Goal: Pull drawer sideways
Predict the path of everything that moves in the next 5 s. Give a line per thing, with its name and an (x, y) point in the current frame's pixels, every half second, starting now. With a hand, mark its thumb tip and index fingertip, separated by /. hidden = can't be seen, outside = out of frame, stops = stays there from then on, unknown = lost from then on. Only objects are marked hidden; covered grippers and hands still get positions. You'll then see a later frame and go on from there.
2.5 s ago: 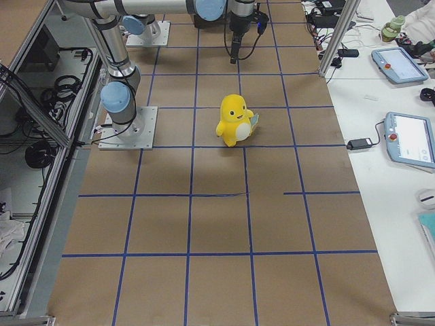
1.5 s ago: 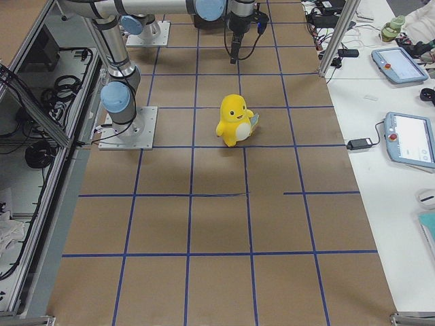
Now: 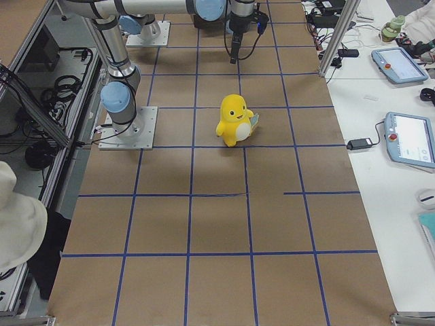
person's hand: outside outside outside outside outside outside (49, 77)/(44, 81) (52, 70)/(48, 74) (54, 65)/(50, 70) (54, 66)/(49, 72) (53, 67)/(49, 73)

